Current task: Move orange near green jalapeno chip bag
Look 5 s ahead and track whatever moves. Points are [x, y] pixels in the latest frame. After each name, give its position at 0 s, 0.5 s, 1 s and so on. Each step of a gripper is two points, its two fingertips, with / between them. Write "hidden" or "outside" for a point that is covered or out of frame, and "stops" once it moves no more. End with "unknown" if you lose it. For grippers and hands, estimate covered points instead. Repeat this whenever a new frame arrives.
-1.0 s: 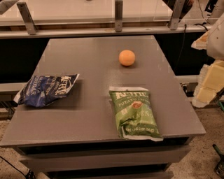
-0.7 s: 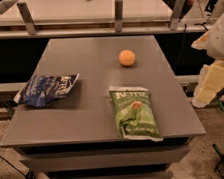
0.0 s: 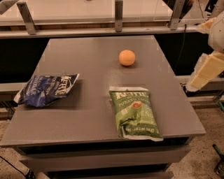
orange: [127, 58] [127, 58] [127, 58] [127, 58] [127, 58] [127, 58] [127, 58] [127, 58] [127, 58] [128, 57] [133, 55]
robot gripper: [190, 89]/[196, 29] [187, 69]/[204, 16] [181, 59]/[200, 9] [166, 58]/[184, 14] [147, 59]/[163, 22] [134, 61]/[149, 29] [127, 65]/[142, 36] [122, 66]/[135, 43] [120, 63]/[127, 50] [121, 62]/[128, 49] [126, 60]/[132, 47]

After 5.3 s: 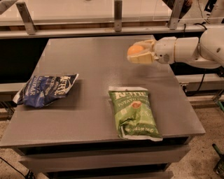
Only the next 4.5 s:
orange: [137, 53] [143, 60] [148, 69] [152, 75] [157, 80] [164, 85] [170, 91] [170, 96] [169, 100] [168, 102]
robot gripper: [129, 59]/[135, 45] [136, 66]/[140, 51] [142, 77]/[145, 59] [146, 84]/[147, 65] [152, 90]/[152, 70] [159, 95]/[157, 74] [166, 102]/[162, 81] [167, 108]/[162, 86] [166, 112]/[160, 90] [165, 114]/[159, 92]

